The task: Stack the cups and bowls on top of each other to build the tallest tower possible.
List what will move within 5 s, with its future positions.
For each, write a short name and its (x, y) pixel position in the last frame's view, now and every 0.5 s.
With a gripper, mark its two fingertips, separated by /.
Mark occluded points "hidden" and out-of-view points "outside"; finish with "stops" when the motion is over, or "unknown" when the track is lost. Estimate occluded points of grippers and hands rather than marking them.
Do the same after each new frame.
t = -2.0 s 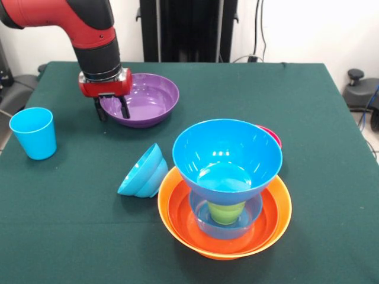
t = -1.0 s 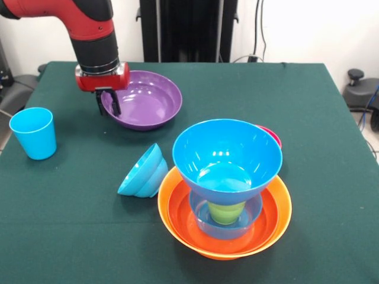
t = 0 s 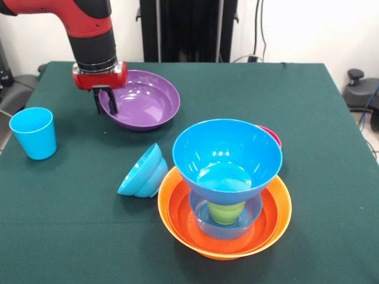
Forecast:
purple bowl: (139, 100) (138, 100) (136, 100) (134, 99) (137, 91) (139, 75) (155, 56) (181, 35) (207, 21) (221, 14) (236, 17)
gripper: (115, 115)/(111, 115) (113, 113)/(109, 113) (108, 110)/(106, 110) (106, 107)/(106, 107) (106, 95)/(106, 95) (107, 81)/(107, 81) (120, 68)/(120, 68) (143, 51)/(143, 51) (163, 41)/(163, 41) (171, 34)/(171, 34) (176, 34)/(176, 34)

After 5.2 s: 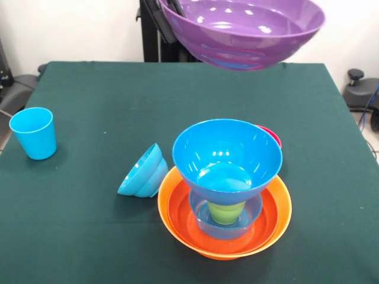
purple bowl: (242, 20) (262, 34) (253, 53) (237, 80) (232, 101) (227, 114) (227, 118) (229, 121) (230, 124) (230, 127) (230, 128)
gripper: (182, 38)/(182, 38) (198, 48)/(198, 48) (192, 69)/(192, 69) (178, 99)/(178, 99) (174, 121)/(174, 121) (172, 133)/(172, 133) (174, 138)/(174, 138) (176, 140)/(176, 140) (178, 143)/(178, 143) (178, 146)/(178, 146) (178, 146)/(178, 146)

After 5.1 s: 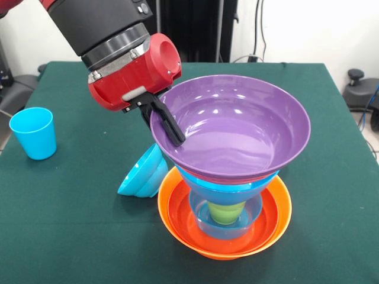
purple bowl: (230, 128) (229, 130) (227, 130) (228, 132) (230, 137) (232, 140) (231, 140) (231, 140) (229, 131) (229, 126) (229, 126)
gripper: (178, 146)/(178, 146) (177, 147)/(177, 147) (176, 148)/(176, 148) (176, 148)/(176, 148) (181, 154)/(181, 154) (183, 157)/(183, 157) (183, 157)/(183, 157) (182, 157)/(182, 157) (181, 148)/(181, 148) (181, 143)/(181, 143) (181, 142)/(181, 142)

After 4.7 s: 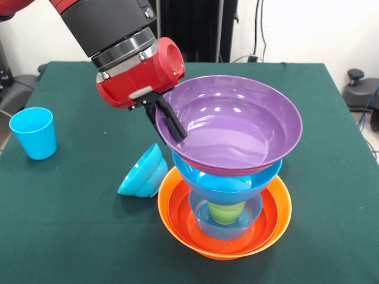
purple bowl: (229, 125) (230, 127) (230, 130) (229, 134) (229, 136) (234, 140) (238, 143) (240, 143) (239, 143) (231, 144) (227, 144)
gripper: (180, 142)/(180, 142) (182, 142)/(182, 142) (182, 147)/(182, 147) (180, 150)/(180, 150) (180, 151)/(180, 151) (185, 156)/(185, 156) (193, 159)/(193, 159) (195, 159)/(195, 159) (195, 159)/(195, 159) (186, 159)/(186, 159) (182, 159)/(182, 159)

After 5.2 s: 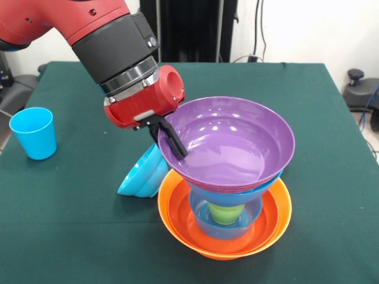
purple bowl: (226, 144) (228, 151) stops
gripper: (182, 159)/(182, 159) (194, 155)/(171, 163) (194, 155)/(171, 163) (193, 153)/(170, 161) (184, 112)/(159, 122) (170, 103)/(142, 114) (97, 99)/(70, 106) (68, 99)/(43, 104) (78, 120)/(56, 124) (103, 147)/(84, 149) (126, 154)/(108, 156)

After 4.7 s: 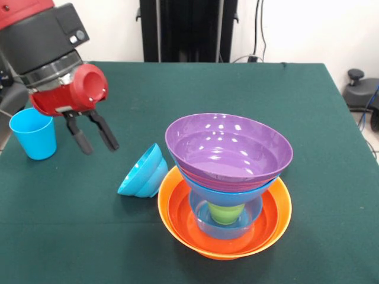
gripper: (110, 151)/(92, 153) (135, 153)/(117, 156) (141, 151)/(124, 153) (142, 153)/(124, 155) (146, 159)/(128, 161) (148, 160)/(132, 162) (150, 160)/(133, 162) (157, 167)/(140, 169) (161, 173)/(145, 174) (156, 174)/(141, 175) (147, 174)/(147, 174)

